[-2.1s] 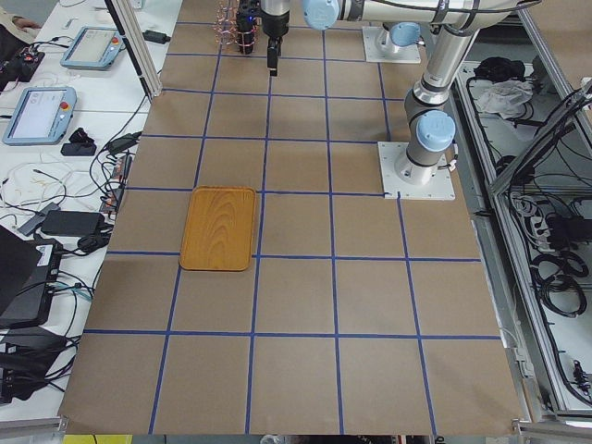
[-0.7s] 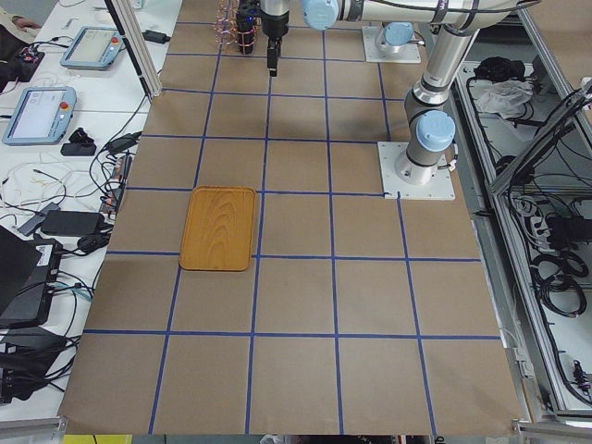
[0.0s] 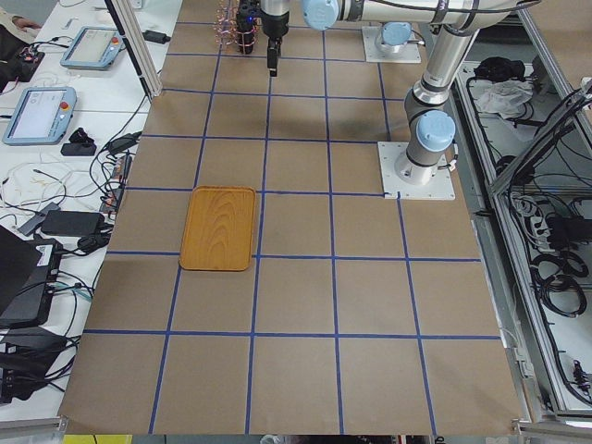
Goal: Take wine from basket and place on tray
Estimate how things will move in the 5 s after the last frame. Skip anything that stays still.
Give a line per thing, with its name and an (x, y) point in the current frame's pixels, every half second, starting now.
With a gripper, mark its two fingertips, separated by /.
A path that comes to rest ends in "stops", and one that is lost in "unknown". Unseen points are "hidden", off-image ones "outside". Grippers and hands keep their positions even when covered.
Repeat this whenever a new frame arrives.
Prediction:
dark wine bottle: (247, 20) (247, 20) (247, 20) (247, 18) (247, 17) hidden hidden hidden hidden (300, 96) (308, 108)
robot's left gripper: (274, 76)/(277, 58) (274, 76)/(277, 58) (273, 76)/(277, 58) (274, 76)/(277, 58) (274, 76)/(277, 58) (272, 77)/(276, 58) (272, 79)/(275, 61) (271, 83)/(274, 64) (268, 92)/(272, 72) (267, 98)/(271, 79) (266, 109)/(270, 89)
robot's right gripper: outside outside outside outside outside outside outside (289, 31)/(290, 26) (294, 59)/(295, 54) (304, 74)/(304, 68) (311, 86)/(311, 80)

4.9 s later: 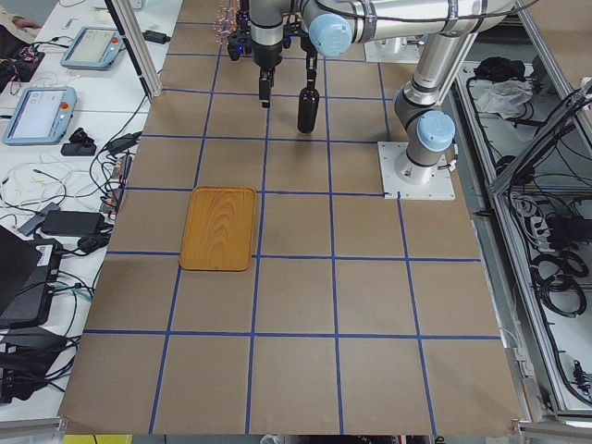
robot's left gripper: (267, 107)/(270, 88) (266, 115)/(270, 94) (266, 115)/(270, 94) (266, 114)/(270, 93) (265, 114)/(269, 92) (265, 111)/(269, 90) (273, 94)/(276, 74) (286, 85)/(288, 66) (297, 93)/(299, 75) (298, 98)/(299, 81) (299, 99)/(299, 84)
robot's right gripper: (311, 85)/(311, 79) (309, 91)/(309, 85) (307, 92)/(308, 86) (306, 96)/(307, 87) (307, 87)/(309, 72) (303, 47)/(306, 32) outside outside outside outside outside

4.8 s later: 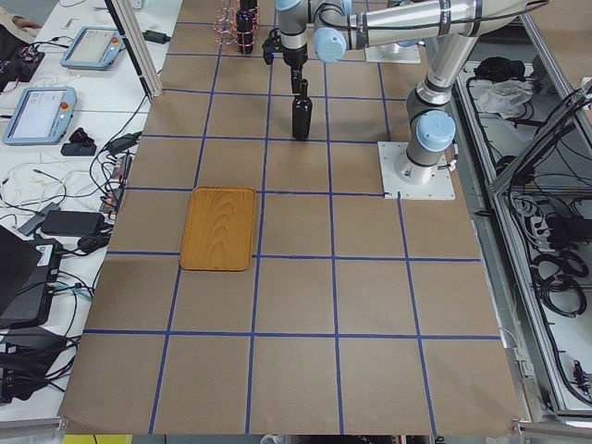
dark wine bottle: (302, 115) (302, 115) (302, 115) (302, 115) (296, 113) (290, 110) (273, 125) (255, 141) (240, 159) (229, 179) (223, 193)
robot's left gripper: (298, 99)/(299, 83) (300, 100)/(299, 85) (301, 97)/(299, 87) (301, 95)/(300, 89) (298, 93)/(297, 87) (288, 88)/(288, 83) (273, 99)/(274, 93) (253, 116)/(255, 110) (235, 135)/(237, 128) (225, 159)/(227, 151) (215, 181)/(218, 174)

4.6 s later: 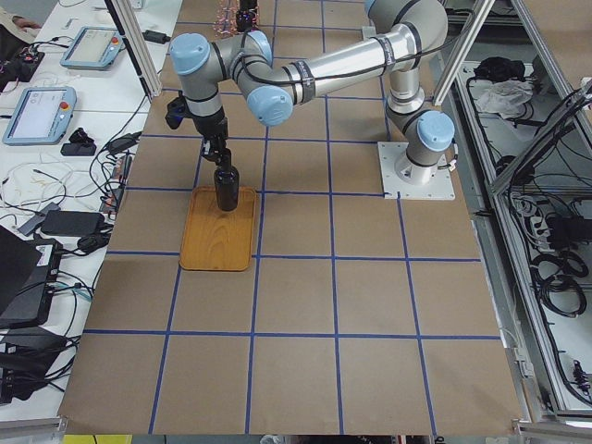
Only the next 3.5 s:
dark wine bottle: (226, 185) (222, 196) (217, 207) (216, 210) stops
robot's left gripper: (221, 166)/(224, 158) (214, 185)/(217, 178) (212, 191)/(215, 183) (212, 193)/(215, 185) (212, 192)/(216, 182) (209, 188)/(217, 166) (223, 150)/(229, 127) (246, 96)/(250, 76)

